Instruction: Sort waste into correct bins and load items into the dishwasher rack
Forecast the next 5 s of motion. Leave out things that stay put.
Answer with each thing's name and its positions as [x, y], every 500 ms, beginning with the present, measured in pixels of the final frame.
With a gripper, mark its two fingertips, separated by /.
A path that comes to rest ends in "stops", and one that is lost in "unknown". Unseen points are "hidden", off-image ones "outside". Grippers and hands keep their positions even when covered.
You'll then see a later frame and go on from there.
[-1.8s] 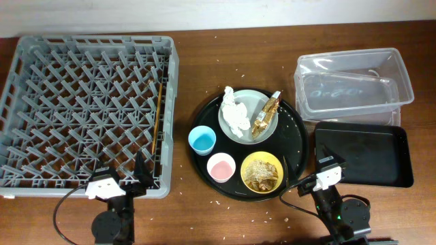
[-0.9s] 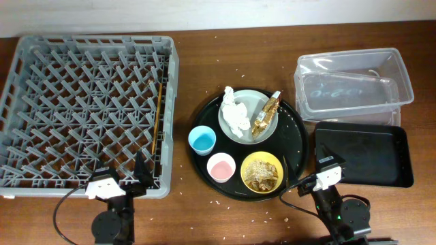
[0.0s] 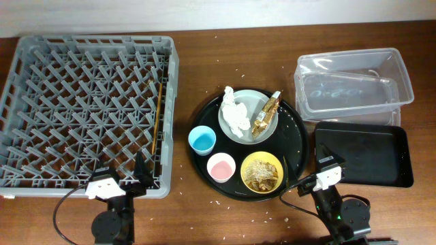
gold foil wrapper: [266, 115] [266, 115] [266, 115] [266, 115] [291, 108] [329, 99] [343, 97] [338, 101] stops
crumpled white napkin: [235, 114] [235, 114] [235, 114] [235, 114] [235, 114] [235, 114] [235, 114] [242, 113] [278, 104] [314, 95] [328, 91]
robot's left gripper: [103, 160]/[137, 152] [103, 160]/[137, 152] [103, 145]/[142, 144] [118, 102]/[155, 98] [123, 107]/[159, 102] stops
robot's right gripper: [285, 156]/[319, 144] [287, 155]/[322, 144] [288, 157]/[322, 143] [273, 108]/[305, 100] [251, 115]/[268, 118] [291, 84]/[291, 84] [305, 75]/[318, 85] [234, 120]/[244, 119] [321, 73]/[321, 73] [307, 91]/[326, 100] [239, 166]/[253, 169]

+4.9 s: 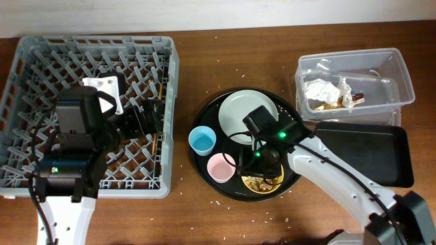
yellow bowl: [262, 173] [270, 171] [299, 157] [337, 136] [346, 129] [329, 137] [304, 151] [281, 163] [279, 161] stops
food scraps: [261, 176] [269, 175] [299, 162] [341, 148] [347, 155] [349, 155] [349, 153] [350, 151] [350, 151] [346, 154] [346, 154]
pink cup: [221, 167] [224, 169] [230, 172] [230, 172] [230, 172] [230, 172] [230, 172] [230, 172] [231, 165] [235, 123] [222, 114]
robot's left gripper: [124, 108]/[159, 103] [124, 108]/[159, 103] [124, 108]/[159, 103] [124, 108]/[159, 103] [124, 108]/[159, 103] [124, 108]/[159, 103] [124, 108]/[159, 103] [124, 108]/[159, 103] [132, 105]/[165, 98] [203, 108]/[204, 113] [215, 120]/[213, 125]
robot's right gripper: [239, 171]/[253, 173] [252, 170]/[252, 171] [270, 146]/[270, 146] [335, 127]/[335, 127] [347, 129]/[347, 129] [349, 123]/[349, 123] [302, 142]/[302, 143] [255, 162]/[270, 161] [241, 172]/[242, 172] [244, 112]/[245, 112] [230, 105]/[230, 105]

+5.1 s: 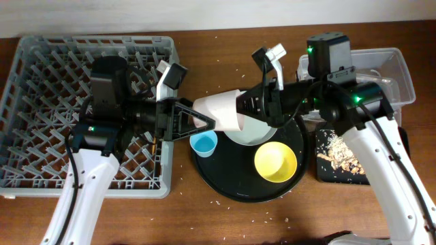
pink cup: [219, 111] [154, 133] [90, 156] [59, 168] [64, 167] [67, 168] [65, 172] [65, 174] hidden hidden hidden
blue cup: [204, 142] [204, 142] [204, 142] [204, 142] [204, 142] [204, 142] [204, 142] [204, 142] [209, 139] [218, 133] [221, 127]
robot's left gripper: [216, 119]/[213, 126] [211, 106]/[213, 110] [59, 163]/[69, 143] [63, 181]/[72, 161] [60, 169]/[68, 148] [72, 180]/[81, 155] [76, 182]/[80, 160] [74, 188]/[79, 161] [109, 113]/[139, 103] [148, 103]/[173, 100] [212, 118]/[213, 131]
robot's right gripper: [230, 106]/[230, 106] [235, 107]/[247, 97] [263, 121]/[285, 118] [263, 123]/[286, 120] [265, 123]/[288, 119] [266, 124]/[289, 121] [265, 125]/[290, 121] [266, 125]/[291, 122] [209, 141]/[228, 136] [235, 124]/[235, 124] [221, 116]/[221, 116]

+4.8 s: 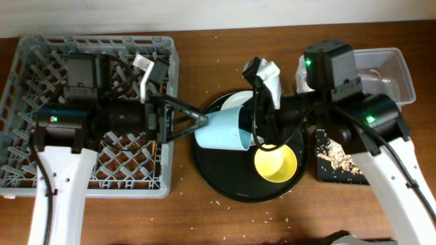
blue cup: [223, 129] [217, 123] [182, 118] [95, 164] [103, 173] stops
robot's left gripper: [197, 111]/[205, 120] [214, 123]/[214, 135] [168, 126]/[187, 124] [89, 171]/[107, 154] [94, 187]/[112, 158] [117, 94]/[148, 90] [134, 92]/[172, 97] [134, 92]/[172, 97] [133, 92]/[171, 97] [133, 92]/[171, 97] [204, 102]/[234, 112]
robot's right gripper: [227, 120]/[227, 120] [218, 113]/[218, 112] [242, 101]/[261, 96] [252, 112]/[276, 110] [254, 115]/[279, 113] [267, 126]/[293, 130] [243, 151]/[273, 147] [321, 140]/[370, 123] [302, 171]/[338, 162] [299, 162]/[334, 153] [299, 162]/[334, 153]

